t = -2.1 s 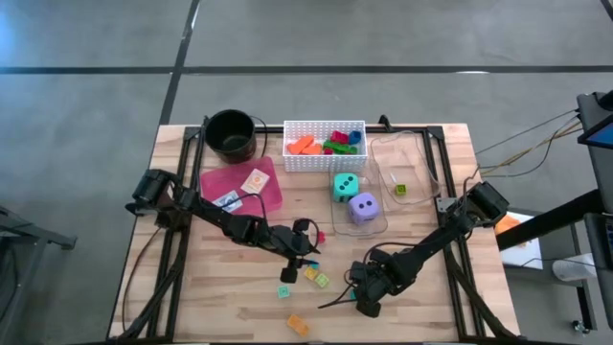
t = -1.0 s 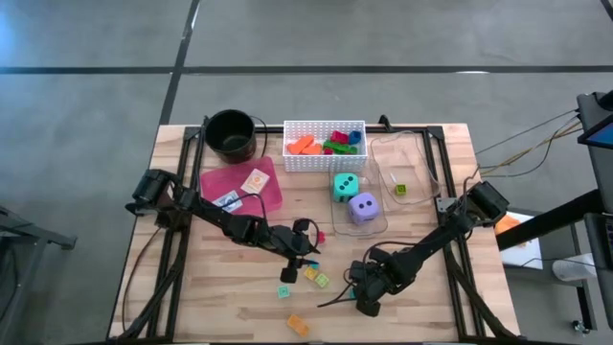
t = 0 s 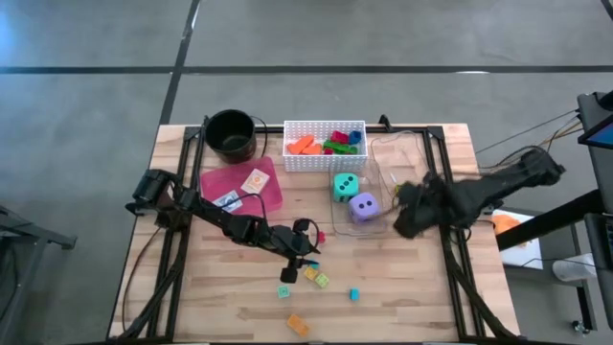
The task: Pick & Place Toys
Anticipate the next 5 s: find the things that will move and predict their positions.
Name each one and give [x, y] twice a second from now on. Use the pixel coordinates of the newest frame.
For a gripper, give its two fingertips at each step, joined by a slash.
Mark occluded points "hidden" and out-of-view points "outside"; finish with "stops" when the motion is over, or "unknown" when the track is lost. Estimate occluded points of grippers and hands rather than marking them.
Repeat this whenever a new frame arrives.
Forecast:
yellow toy brick: [398, 190] hidden hidden hidden hidden [400, 174] stops
robot's right gripper: [401, 205]/[406, 197] [402, 177]/[409, 172] [397, 174]/[404, 168] [395, 176]/[402, 170] [388, 171]/[395, 165] [374, 205]/[377, 194] [363, 234]/[364, 222] [354, 239]/[355, 227] [351, 242]/[353, 230] [340, 238]/[342, 226] [330, 261]/[330, 248]

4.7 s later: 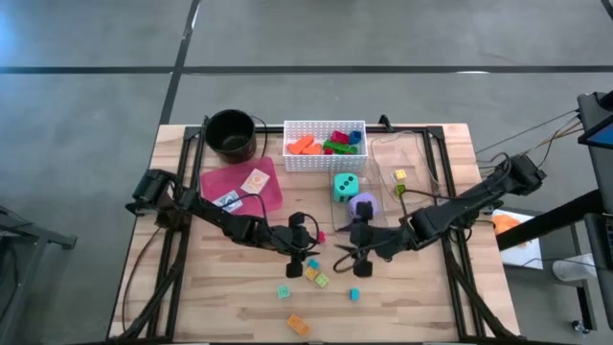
robot's left gripper: [320, 244]/[319, 254] [319, 246]/[319, 256] [311, 259]/[309, 269] stops
robot's right gripper: [334, 245]/[335, 232] [329, 267]/[328, 255] [328, 296]/[327, 283] [342, 305]/[341, 292] [352, 297]/[351, 285] [348, 302]/[348, 289] [350, 296]/[351, 284] [353, 301]/[354, 287] [356, 299]/[359, 280] [352, 298]/[354, 279] [351, 298]/[354, 279]

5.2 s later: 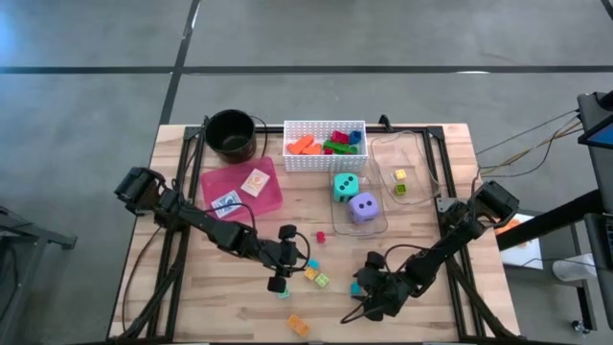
turquoise toy brick: [356, 287] [356, 284] [355, 282] [359, 266] [367, 244] hidden hidden hidden hidden [413, 187] [413, 187]
robot's right gripper: [351, 297]/[353, 278] [351, 291]/[352, 278] [350, 288]/[352, 279] [349, 280]/[351, 270] [376, 222]/[381, 213] [396, 180]/[403, 175] [402, 175]/[414, 169] [384, 178]/[395, 168] [360, 204]/[364, 189] [336, 232]/[337, 214] [329, 263]/[325, 246]

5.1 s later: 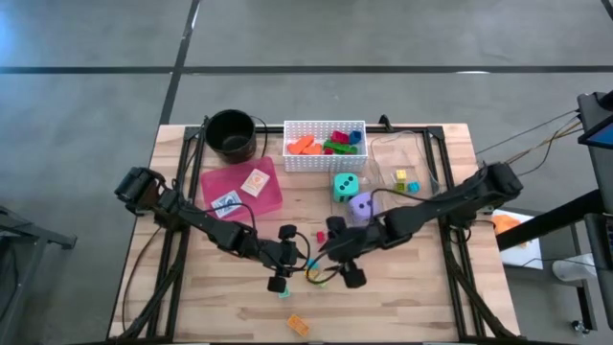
light green toy brick: [322, 280] [322, 280] [322, 280] [322, 280] [321, 278] [321, 278] [321, 278] [322, 276] hidden hidden [389, 198]
robot's left gripper: [307, 260]/[305, 270] [304, 261]/[303, 271] [289, 261]/[288, 271] stops
robot's right gripper: [325, 269]/[320, 252] [327, 278]/[323, 261] [326, 304]/[322, 287] [317, 295]/[322, 280] [315, 283]/[323, 268] [319, 285]/[327, 272] [317, 286]/[325, 272] [317, 281]/[325, 270] [318, 279]/[323, 270] [340, 261]/[344, 252] [385, 204]/[392, 196]

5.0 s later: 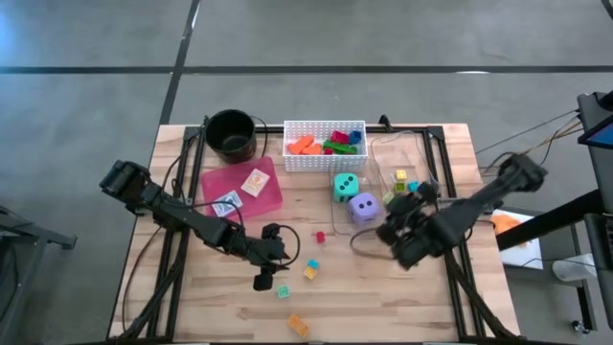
light green toy brick: [389, 198] [417, 176] hidden hidden hidden [398, 194] stops
robot's left gripper: [290, 260]/[289, 269] [290, 259]/[289, 269] [291, 257]/[290, 266] [291, 256]/[290, 266] [291, 256]/[290, 266] [291, 256]/[289, 266] [301, 254]/[298, 264] [317, 241]/[314, 251] [326, 237]/[317, 251] [320, 227]/[313, 239] [321, 230]/[317, 239]
robot's right gripper: [385, 204]/[392, 196] [411, 180]/[421, 175] [404, 182]/[418, 175] [384, 180]/[396, 170] [345, 220]/[352, 205] [316, 271]/[321, 254] [338, 275]/[345, 259] [344, 275]/[351, 259] stops

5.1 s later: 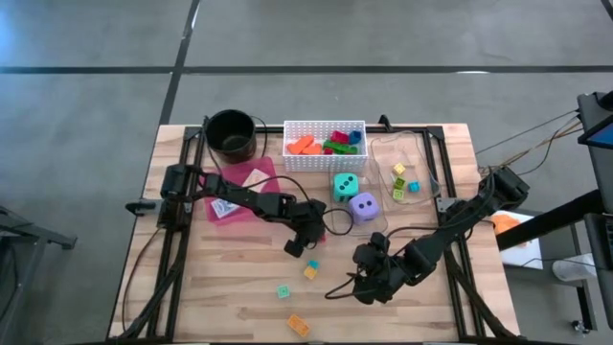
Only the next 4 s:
red toy brick: [321, 237] [321, 237] hidden hidden hidden [323, 247] stops
robot's left gripper: [321, 231]/[316, 241] [324, 233]/[315, 247] [324, 236]/[316, 247] [320, 240]/[317, 245] [321, 237]/[318, 244] [322, 241]/[320, 249] [326, 239]/[324, 247] stops
robot's right gripper: [348, 274]/[354, 258] [348, 274]/[354, 258] [348, 274]/[354, 258] [348, 274]/[354, 258] [346, 271]/[352, 256] [333, 267]/[338, 250] [325, 261]/[332, 245] [324, 257]/[332, 241] [324, 256]/[331, 240]

